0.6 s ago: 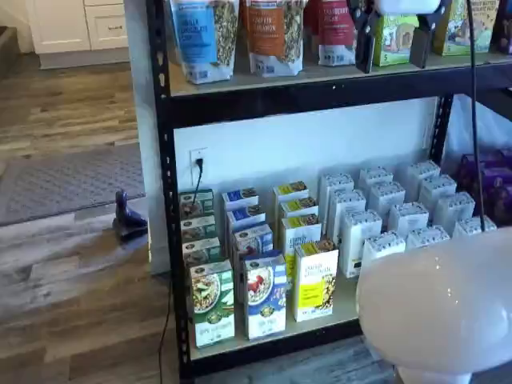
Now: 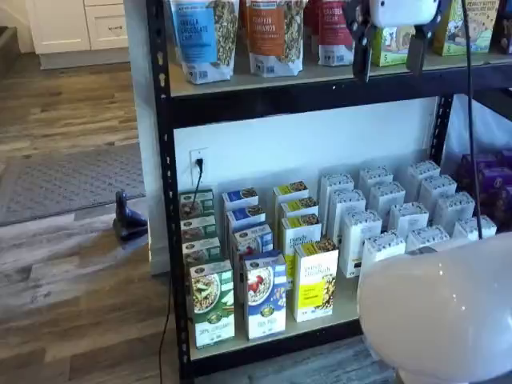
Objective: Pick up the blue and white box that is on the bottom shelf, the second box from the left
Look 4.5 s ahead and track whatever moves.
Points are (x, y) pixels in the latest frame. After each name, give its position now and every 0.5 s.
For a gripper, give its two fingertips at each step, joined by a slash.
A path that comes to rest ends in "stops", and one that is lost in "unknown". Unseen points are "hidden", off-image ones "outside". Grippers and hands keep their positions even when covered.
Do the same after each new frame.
robot gripper: (362, 81)/(415, 74) (349, 120)/(399, 113) (336, 160)/(383, 152) (322, 195)/(367, 187) (307, 228)/(350, 219) (305, 250)/(344, 241) (298, 269)/(337, 260) (291, 286)/(329, 277) (282, 288)/(318, 280) (274, 286)/(309, 278)

